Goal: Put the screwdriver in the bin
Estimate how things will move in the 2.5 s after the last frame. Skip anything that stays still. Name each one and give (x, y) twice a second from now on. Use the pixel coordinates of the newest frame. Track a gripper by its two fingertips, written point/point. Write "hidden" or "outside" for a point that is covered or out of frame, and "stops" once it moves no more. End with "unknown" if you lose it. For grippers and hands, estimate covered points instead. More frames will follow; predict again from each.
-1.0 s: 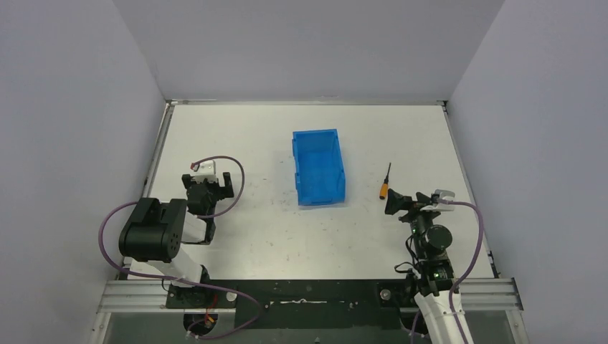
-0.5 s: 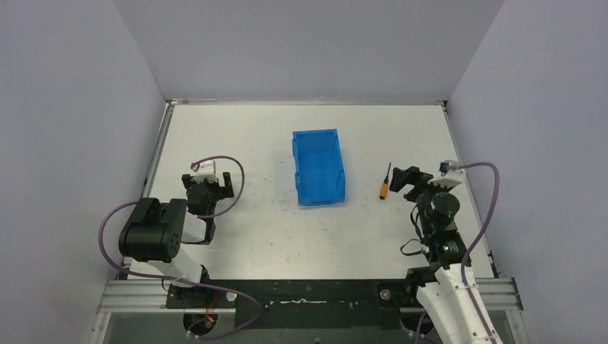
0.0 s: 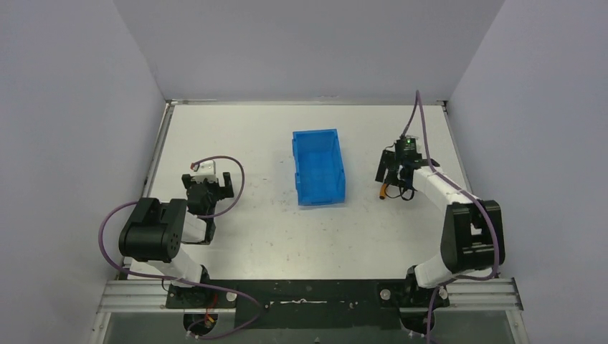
orange-handled screwdriver: (386, 181) (388, 182) (331, 133) hidden (315, 179) (315, 179)
right gripper: (378, 181)/(407, 184) (384, 188)/(392, 188) (333, 156)/(340, 156) (313, 169)/(320, 168) (314, 185)/(325, 181) (302, 163)/(338, 157)

